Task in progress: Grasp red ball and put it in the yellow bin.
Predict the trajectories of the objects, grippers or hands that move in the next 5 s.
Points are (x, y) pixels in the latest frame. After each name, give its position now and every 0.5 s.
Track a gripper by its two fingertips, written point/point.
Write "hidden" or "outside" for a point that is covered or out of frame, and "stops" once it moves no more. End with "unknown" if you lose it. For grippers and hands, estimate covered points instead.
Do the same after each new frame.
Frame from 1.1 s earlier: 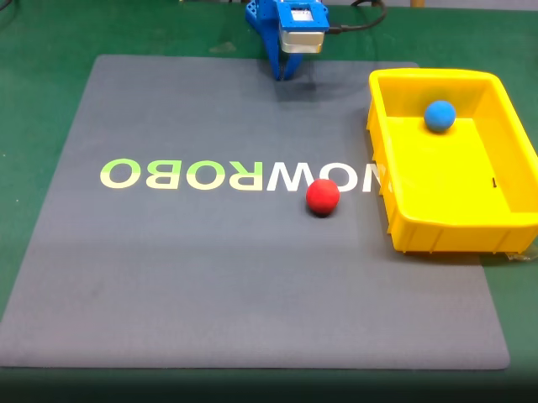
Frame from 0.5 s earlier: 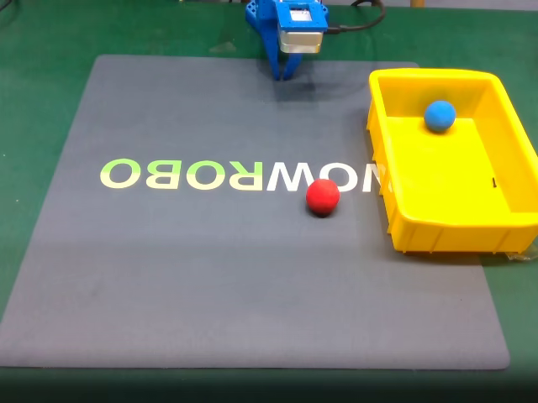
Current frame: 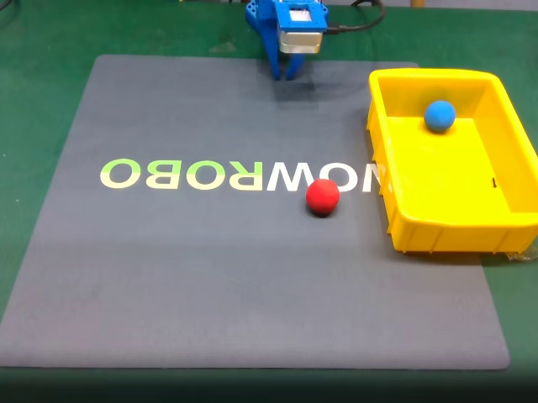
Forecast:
red ball: (323, 196) (323, 196) (323, 196) (323, 196) (323, 196) (323, 196) (322, 196) (331, 170) (378, 102) (432, 43) (491, 54)
blue robot gripper: (277, 80)/(289, 79) (271, 77)/(318, 71) (264, 75)/(346, 63) (267, 145)/(353, 132) (289, 196)/(372, 180) (292, 215)/(371, 202) (292, 219)/(352, 214) (316, 193)/(344, 193) (365, 125)/(396, 124) (423, 68)/(455, 65) (496, 55)/(527, 42)

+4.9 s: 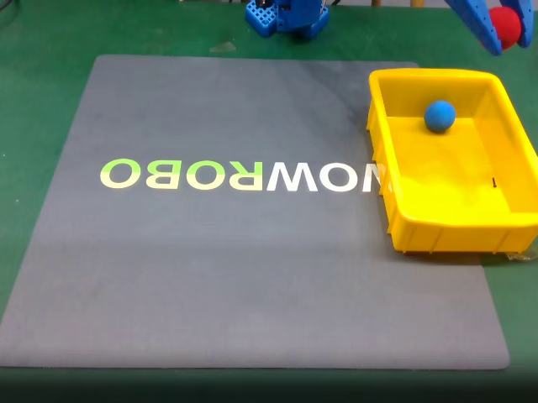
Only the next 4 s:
red ball: (500, 28) (454, 160) (462, 167) stops
blue robot gripper: (497, 55)/(525, 47) (495, 55)/(536, 21) (480, 48)/(536, 18) outside (284, 61)/(295, 60) (282, 79)/(291, 78) stops

